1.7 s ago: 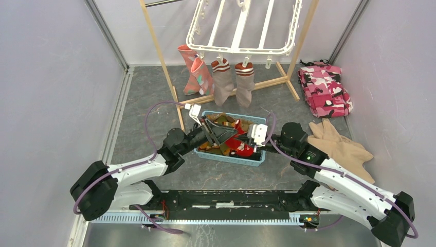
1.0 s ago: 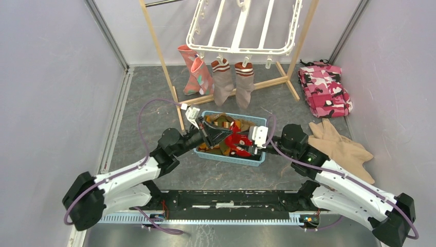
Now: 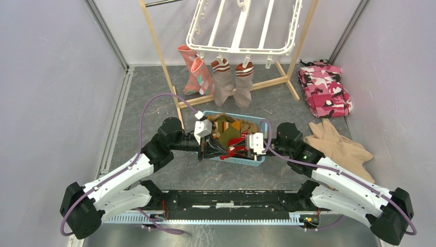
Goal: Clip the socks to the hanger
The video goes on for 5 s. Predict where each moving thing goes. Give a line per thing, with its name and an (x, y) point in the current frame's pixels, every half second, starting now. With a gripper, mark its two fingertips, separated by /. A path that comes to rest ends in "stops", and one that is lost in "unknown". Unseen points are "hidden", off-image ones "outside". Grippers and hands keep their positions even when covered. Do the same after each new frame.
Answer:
robot's left gripper: (228, 153)/(228, 153) (212, 133)/(220, 151) (211, 130)/(220, 149) (223, 133)/(226, 141) (226, 138)/(226, 138) (222, 137)/(222, 137) stops
robot's right gripper: (230, 151)/(230, 147) (233, 143)/(233, 143) (234, 137)/(234, 137) (234, 137)/(234, 137) (234, 136)/(235, 130) (250, 109)/(262, 93) (269, 76)/(283, 61) (266, 67)/(277, 52) (265, 64)/(274, 51) (265, 59)/(273, 48) (266, 58)/(271, 49)

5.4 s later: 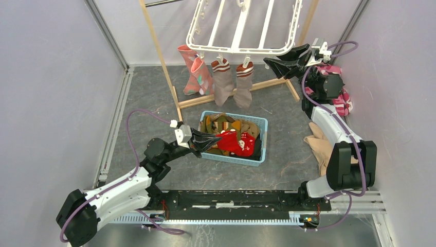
red sock: (230, 142) (230, 140) (233, 135) (249, 112) (257, 99) (261, 96) (261, 92) (260, 91) (259, 89) (259, 87) (261, 83)
robot's left gripper: (222, 136)/(222, 136) (222, 136)/(222, 136) (226, 129)/(226, 129) (247, 103)/(247, 103) (257, 88)/(257, 88) (260, 82)/(260, 82) (261, 78)/(261, 78) (261, 77)/(261, 77) (260, 73)/(260, 73) (258, 69)/(258, 72) (246, 70)/(251, 81)
robot's right gripper: (266, 58)/(271, 49) (265, 58)/(270, 50) (266, 55)/(267, 53) (267, 55)/(268, 53) (268, 56)/(269, 54) (267, 57)/(268, 56) (267, 58)/(268, 56) (266, 58)/(267, 56) (265, 59)/(266, 57) (264, 67)/(270, 57) (268, 80)/(279, 66)

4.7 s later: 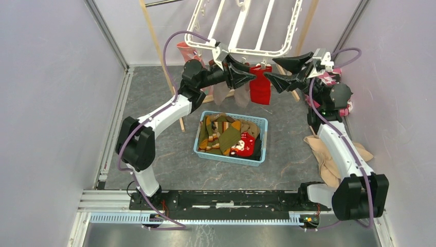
red Santa-patterned sock: (244, 145) (244, 145) (244, 145) (244, 146) (243, 147) (243, 147) (244, 144) (243, 136) (237, 135) (232, 135) (232, 135)
robot's left gripper: (254, 69)/(256, 76) (234, 74)/(241, 88) (213, 115)/(222, 129) (213, 131)/(220, 138) (205, 128)/(214, 134) (204, 130)/(213, 136) (204, 130)/(214, 136) (210, 132)/(217, 141) (218, 138)/(226, 156) (217, 128)/(225, 146) (228, 134)/(230, 141)
robot's right gripper: (265, 71)/(274, 58) (270, 90)/(283, 76) (264, 118)/(275, 106) (243, 141)/(248, 133) (239, 140)/(245, 134) (241, 141)/(244, 139) (245, 131)/(245, 131) (245, 124)/(245, 124) (238, 126)/(238, 126) (233, 132)/(233, 132) (231, 133)/(231, 133)

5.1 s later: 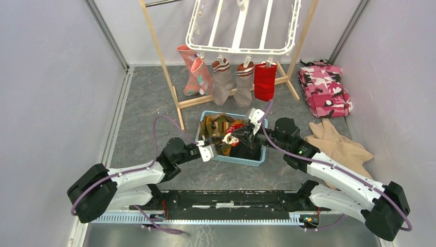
robot's left gripper: (229, 137)/(230, 139) (225, 138)/(225, 138) (229, 139)/(229, 139) (230, 140)/(229, 141) (216, 128)/(219, 145) (218, 125)/(227, 144) (224, 117)/(232, 132) (224, 114)/(232, 127) (231, 119)/(231, 119) (228, 125)/(228, 125) (232, 133)/(232, 133)
robot's right gripper: (232, 133)/(232, 132) (235, 140)/(241, 121) (235, 145)/(238, 126) (234, 135)/(234, 134) (236, 123)/(236, 123) (236, 119)/(236, 119) (236, 119)/(236, 119) (237, 119)/(237, 119) (239, 118)/(240, 116) (264, 104)/(270, 98) (294, 75)/(305, 72)

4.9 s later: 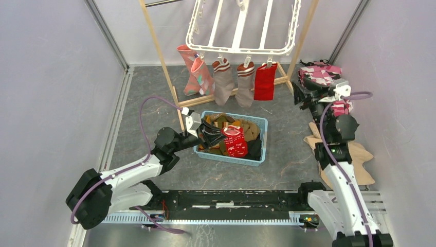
red sock: (265, 82) (265, 82) (265, 82) (265, 82) (265, 82) (264, 82) (262, 83) (258, 83) stops
red Santa-patterned sock: (235, 141) (236, 143) (236, 143) (237, 142) (237, 142) (239, 140) (244, 132) (255, 115) (268, 100) (270, 90) (272, 82)
robot's left gripper: (231, 132)/(231, 132) (233, 135)/(233, 135) (233, 135)/(233, 135) (233, 135)/(233, 135) (234, 134)/(234, 134) (234, 134)/(234, 134) (242, 122)/(242, 122) (254, 107)/(254, 107) (267, 90)/(267, 90) (269, 79)/(269, 79) (273, 72)/(273, 72)
robot's right gripper: (293, 80)/(303, 77) (296, 68)/(310, 59) (290, 59)/(305, 48) (284, 53)/(299, 44) (282, 49)/(297, 41) (285, 45)/(292, 42) (282, 48)/(287, 46) (281, 47)/(285, 46) (279, 50)/(283, 49) stops

